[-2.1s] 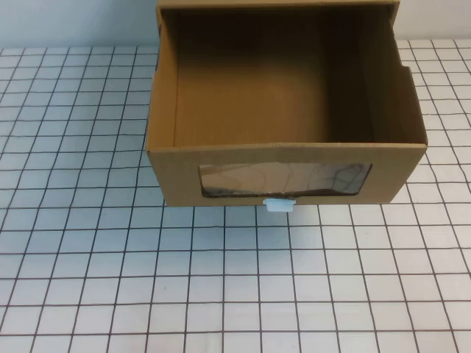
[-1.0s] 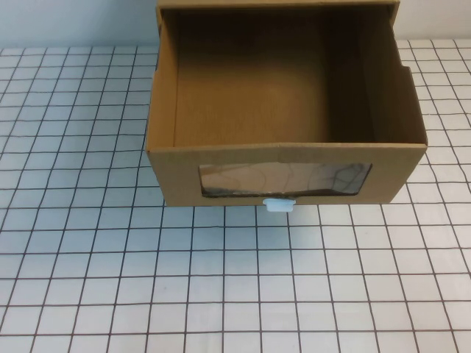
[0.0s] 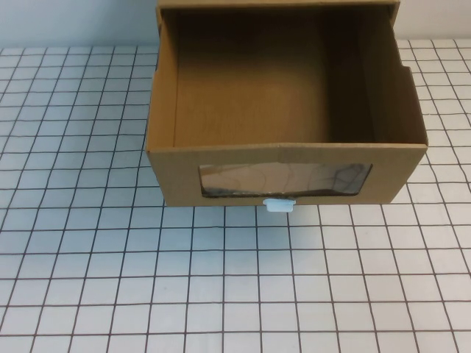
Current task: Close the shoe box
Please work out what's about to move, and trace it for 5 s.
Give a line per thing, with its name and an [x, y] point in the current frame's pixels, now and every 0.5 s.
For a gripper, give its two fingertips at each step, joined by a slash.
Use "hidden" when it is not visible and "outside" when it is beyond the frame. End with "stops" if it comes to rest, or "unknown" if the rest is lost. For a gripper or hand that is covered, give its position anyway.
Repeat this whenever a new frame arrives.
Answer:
brown cardboard shoe box drawer: [283, 105] [283, 105] [283, 105] [283, 105] [283, 105] [284, 106] [285, 107] [286, 102] [278, 94] [275, 88] [277, 83]
robot's right gripper: outside outside outside outside [414, 135]/[414, 135] [310, 223]/[310, 222] [243, 233]/[243, 233] [242, 180]/[242, 179] [243, 141]/[243, 141] [231, 132]/[231, 132] [244, 181]/[244, 180]

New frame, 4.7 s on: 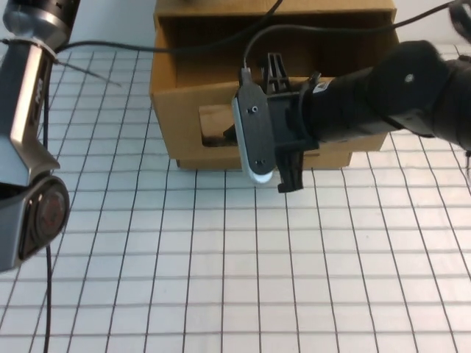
brown cardboard shoe box drawer: [275, 86] [278, 81] [278, 70] [278, 63] [275, 53] stops
robot's left gripper: outside outside outside outside outside outside outside outside outside [25, 229]/[25, 229] [34, 234]/[34, 234]
robot's right gripper: [237, 138]/[237, 137] [257, 191]/[257, 190] [248, 130]/[248, 130] [246, 118]/[246, 118] [227, 91]/[227, 91] outside outside outside outside outside outside

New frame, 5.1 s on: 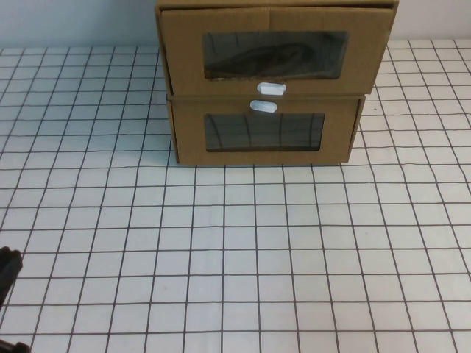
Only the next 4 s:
robot's left gripper: [34, 234]/[34, 234] [77, 261]/[77, 261] [21, 242]/[21, 242] [20, 308]/[20, 308] [15, 310]/[15, 310] stops

